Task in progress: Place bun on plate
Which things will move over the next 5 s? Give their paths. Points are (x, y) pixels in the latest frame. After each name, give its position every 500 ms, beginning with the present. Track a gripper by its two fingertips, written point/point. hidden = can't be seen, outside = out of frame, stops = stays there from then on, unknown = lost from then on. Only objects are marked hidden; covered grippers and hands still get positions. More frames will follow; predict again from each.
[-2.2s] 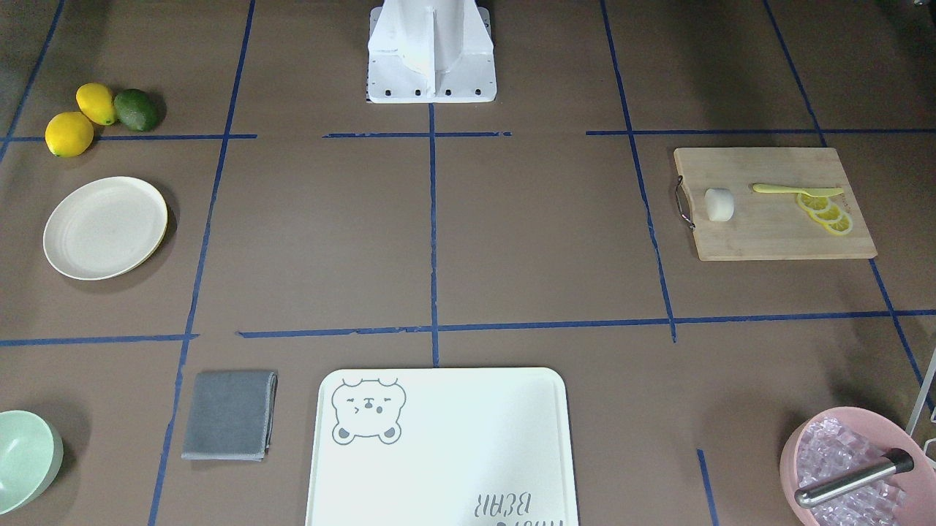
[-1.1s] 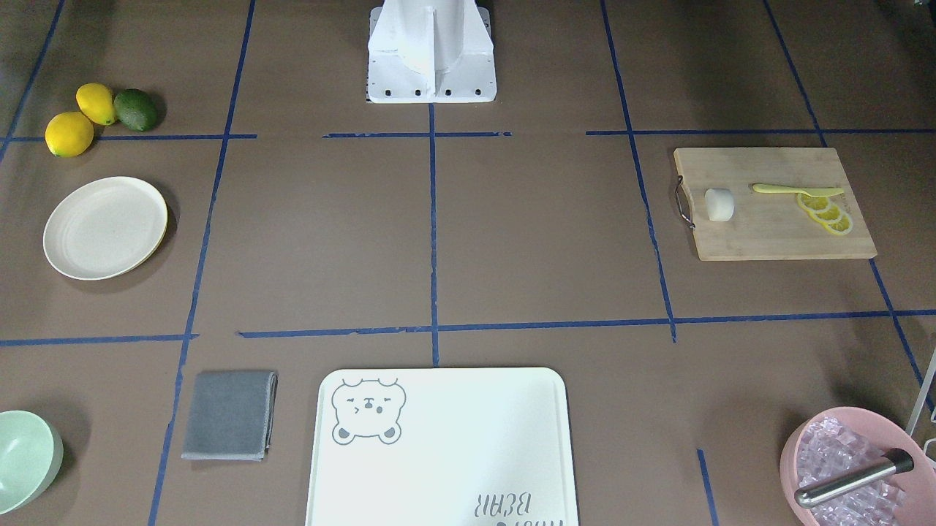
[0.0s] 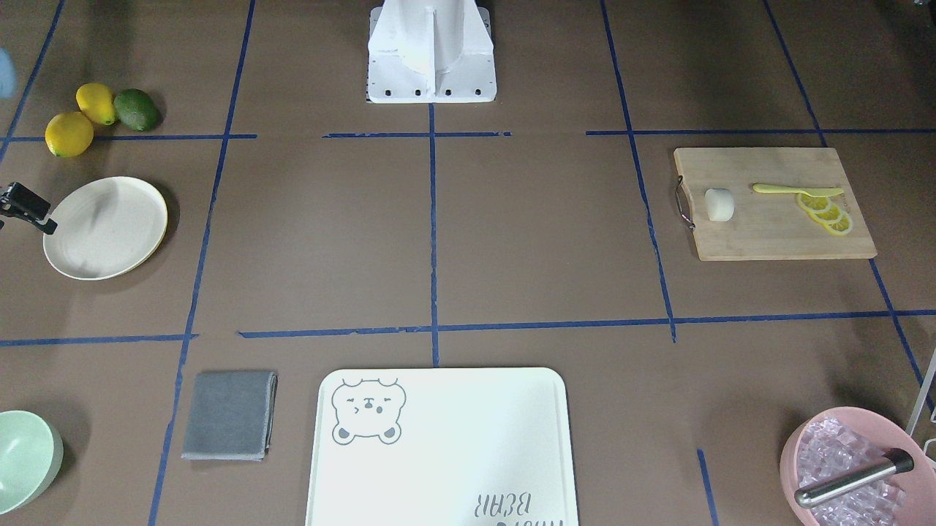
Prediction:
white round plate: (105, 228) (105, 228) (105, 228) (105, 228) (108, 226) (112, 223) (147, 220) (219, 225) (292, 220) (365, 216) (423, 213)
robot's right gripper: (52, 231)/(2, 230) (66, 229)/(16, 228) (67, 228)/(18, 227) (71, 227)/(23, 225) (67, 228)/(39, 227) (59, 228)/(55, 228) (76, 210)/(73, 210) (168, 222)/(166, 223) (289, 223)/(287, 223) (365, 208)/(363, 208) (372, 204)/(370, 204)

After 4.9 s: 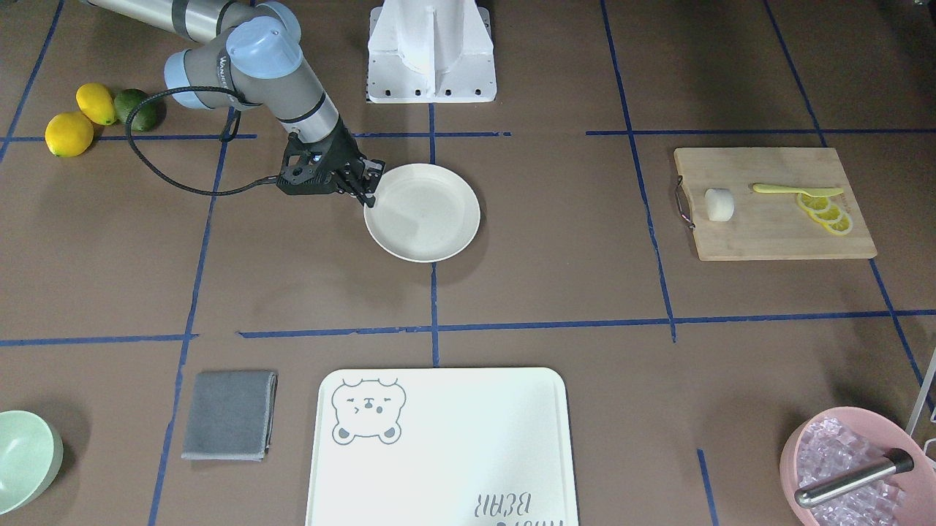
robot's left gripper: outside outside outside (919, 184)/(869, 181) (798, 176)/(750, 178) (751, 198)/(707, 200) (745, 201)/(702, 203) (739, 201)/(700, 202) (730, 204)/(705, 204) stops
robot's right gripper: (372, 204)/(370, 204) (380, 203)/(363, 203) (382, 202)/(337, 201) (338, 204)/(283, 202) (264, 215)/(202, 218) (145, 221)/(76, 229) (67, 213)/outside (53, 211)/outside (50, 211)/outside (45, 210)/outside (35, 208)/outside

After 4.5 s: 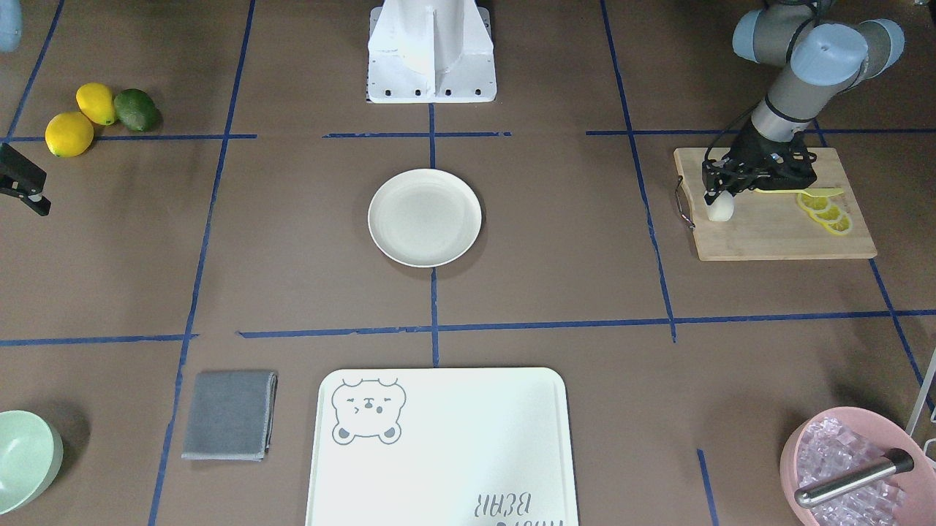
white bun: (720, 205) (711, 201) (668, 200) (554, 203) (489, 207) (452, 212) (430, 215) stops
robot's left gripper: (724, 204)/(709, 205) (723, 201)/(711, 201) (685, 198)/(670, 200) (566, 195)/(551, 197) (472, 198)/(457, 201) (442, 210)/(428, 212) (439, 211)/(424, 213) (443, 209)/(421, 211) (453, 205)/(412, 209) (498, 206)/(445, 212) (632, 219)/(576, 222)
robot's right gripper: (45, 210)/outside (35, 208)/outside (10, 206)/outside outside outside outside outside outside outside outside outside

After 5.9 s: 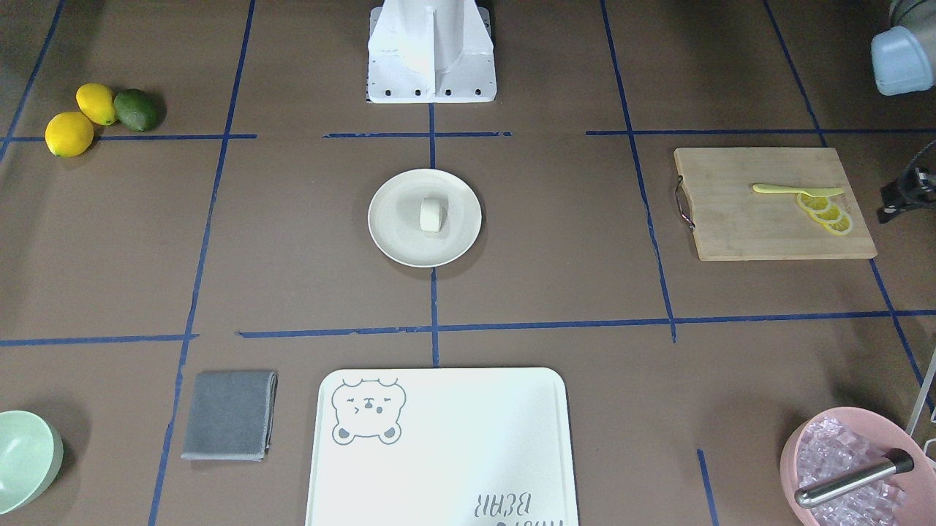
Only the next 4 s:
robot's left gripper: outside/(881, 221) outside outside stops

